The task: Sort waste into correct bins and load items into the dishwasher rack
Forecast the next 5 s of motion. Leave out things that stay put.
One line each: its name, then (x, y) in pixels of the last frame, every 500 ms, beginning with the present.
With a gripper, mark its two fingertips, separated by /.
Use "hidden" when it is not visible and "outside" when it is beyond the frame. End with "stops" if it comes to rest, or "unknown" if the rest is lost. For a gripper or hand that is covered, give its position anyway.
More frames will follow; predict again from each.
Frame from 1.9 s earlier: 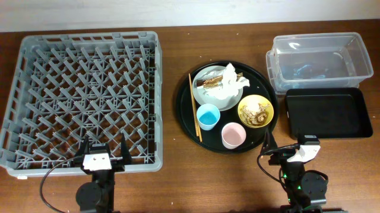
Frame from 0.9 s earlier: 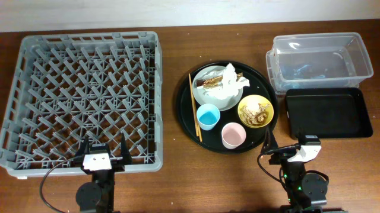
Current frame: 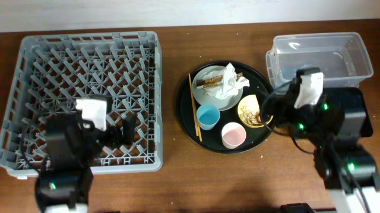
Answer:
crumpled white napkin: (227, 83) (227, 83) (230, 81) (228, 82) (247, 78) (273, 72) (299, 66) (306, 65) stops
gold wrapper: (218, 80) (218, 80) (218, 80) (218, 80) (241, 76) (268, 70) (296, 65) (304, 63) hidden (305, 63) (305, 63)
yellow bowl: (255, 111) (255, 111) (255, 111) (255, 111) (255, 111) (255, 111) (255, 111) (258, 112) (279, 97) (308, 100) (331, 92)
food scraps: (255, 113) (255, 113) (255, 113) (255, 113) (255, 113) (255, 113) (255, 113) (258, 114) (280, 100) (312, 119) (315, 117)
robot's left gripper: (102, 110)/(134, 115) (116, 79)/(144, 83) (120, 79)/(148, 83) stops
robot's right gripper: (256, 93)/(287, 88) (229, 69)/(249, 75) (218, 78)/(233, 90) (215, 53)/(240, 63) (219, 82)/(231, 86) (318, 37)/(318, 38) (274, 47)/(299, 56) (237, 112)/(245, 113) (252, 96)/(252, 96) (303, 95)/(303, 95) (333, 89)/(333, 89)

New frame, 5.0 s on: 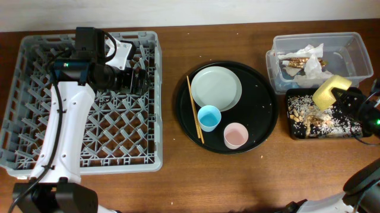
yellow bowl: (331, 92) (328, 93) (284, 105) (257, 111) stops
blue cup: (209, 118) (209, 118) (209, 118) (209, 118) (209, 118) (213, 80) (199, 79) (154, 100) (136, 126) (141, 135) (141, 135)
pink cup: (236, 135) (236, 135) (236, 135) (236, 135) (236, 135) (236, 135) (236, 135) (236, 135) (236, 135) (236, 135) (231, 111)
robot's left gripper: (121, 79)/(149, 83) (121, 79)/(149, 83) (121, 79)/(149, 83) (121, 79)/(149, 83) (121, 79)/(149, 83) (162, 69)/(175, 76) (199, 78)/(199, 85) (150, 87)/(165, 90) (129, 130)/(148, 131) (125, 103)/(154, 103) (132, 96)/(161, 95)
robot's right gripper: (333, 89)/(333, 89) (331, 88)/(331, 88) (242, 107)/(243, 107) (234, 91)/(248, 92) (214, 114)/(220, 113) (223, 76)/(223, 76) (197, 71)/(197, 71) (227, 69)/(246, 68) (233, 77)/(255, 76) (240, 109)/(259, 111) (248, 132)/(248, 132)

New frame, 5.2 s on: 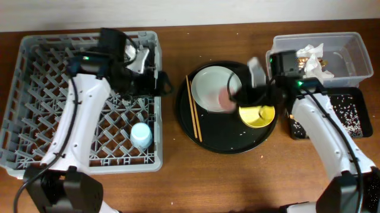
yellow bowl: (257, 111) (257, 111) (257, 111) (257, 111) (257, 111) (257, 111) (257, 111) (257, 111) (257, 111) (252, 114) (238, 121)
pink cup: (229, 98) (189, 80) (165, 78) (154, 90) (143, 102) (139, 107) stops
robot's left gripper: (148, 93)/(173, 90) (172, 71)/(171, 71) (177, 72)/(176, 74) (166, 72)/(170, 73) (120, 98)/(136, 98) (121, 104)/(148, 110) (133, 84)/(159, 87) (167, 74)/(191, 86) (152, 69)/(178, 70) stops
robot's right gripper: (231, 100)/(231, 100) (191, 66)/(191, 66) (173, 75)/(176, 70) (204, 63)/(215, 65) (214, 79)/(236, 85) (216, 80)/(238, 85) (218, 83)/(238, 86) (259, 101)/(280, 104) (241, 108)/(258, 106) (245, 108)/(252, 107) (222, 124)/(229, 122)

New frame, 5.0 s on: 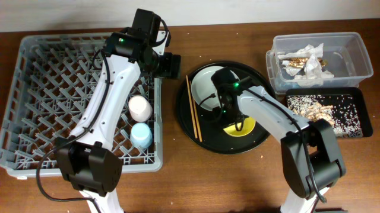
yellow bowl: (239, 121) (235, 122) (237, 127) (201, 100) (153, 61) (133, 50) (137, 61) (138, 64) stops
robot's left gripper: (153, 70)/(179, 71) (180, 92)/(205, 97) (218, 122)/(226, 124) (197, 88)/(197, 88) (116, 29)/(116, 29) (116, 44)/(116, 44) (131, 45)/(145, 55) (197, 78)/(211, 87) (202, 92)/(216, 96) (192, 89)/(203, 91) (197, 88)/(197, 88)
robot's right gripper: (224, 124)/(231, 121) (268, 89)/(290, 97) (270, 91)/(292, 99) stops

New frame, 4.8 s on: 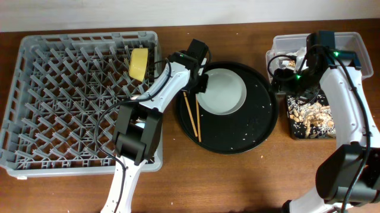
grey plate: (221, 91) (208, 70) (83, 44) (97, 53) (109, 62) stops
wooden chopstick: (188, 106) (188, 106) (188, 106) (188, 106) (188, 106) (188, 106) (190, 106) (182, 105) (133, 102) (120, 110) (124, 117)
robot's left gripper: (198, 89)/(198, 89) (186, 61)/(186, 61) (64, 25)/(64, 25) (83, 42)/(83, 42) (83, 40)/(111, 52) (182, 87)/(210, 91) (184, 98)/(200, 96) (190, 100)/(190, 100) (149, 77)/(150, 77) (102, 95)/(123, 95) (193, 95)/(208, 96)

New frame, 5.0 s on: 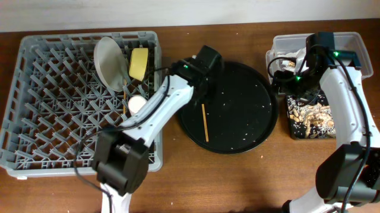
wooden chopstick: (204, 111) (204, 111) (202, 115) (170, 117) (137, 119) (118, 121) (118, 121) (118, 121) (118, 121) (118, 118) (119, 115)
robot's left gripper: (193, 95)/(208, 96) (201, 114)/(212, 114) (204, 117)/(204, 117) (174, 75)/(174, 75) (105, 111)/(121, 110) (119, 83)/(151, 83) (120, 82)/(152, 82) (120, 82)/(152, 82) (120, 82)/(152, 82) (115, 64)/(148, 65) (91, 117)/(126, 119)
robot's right gripper: (270, 92)/(295, 100) (269, 94)/(294, 103) (268, 93)/(295, 102) (268, 93)/(295, 101) (268, 92)/(295, 101) (264, 92)/(293, 99) (304, 133)/(347, 135) (266, 126)/(297, 122) (261, 130)/(291, 126) stops

